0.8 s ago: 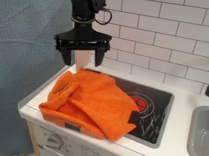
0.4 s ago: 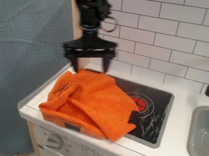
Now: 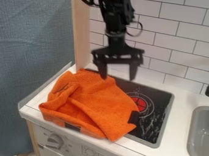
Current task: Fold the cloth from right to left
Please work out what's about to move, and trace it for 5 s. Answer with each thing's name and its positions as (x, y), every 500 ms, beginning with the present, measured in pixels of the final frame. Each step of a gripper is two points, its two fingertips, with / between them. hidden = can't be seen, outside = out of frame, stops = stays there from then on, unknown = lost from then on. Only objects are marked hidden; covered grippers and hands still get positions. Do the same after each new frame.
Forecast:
orange cloth: (91, 104) (91, 104) (91, 104) (92, 105) (97, 106) (108, 109) (105, 107) (100, 105) (97, 106) stops
clear plastic container: (86, 106) (86, 106) (86, 106) (88, 107) (93, 109) (101, 111) (100, 110) (97, 108) stops
black robot gripper: (104, 79)/(132, 80) (116, 101)/(143, 105) (119, 120)/(145, 126) (125, 122)/(141, 125) (135, 121)/(144, 123) (150, 117)/(158, 118) (132, 99)/(139, 100) (106, 82)/(113, 84) (88, 88)/(99, 90) (82, 90)/(102, 92) (81, 79)/(106, 81)

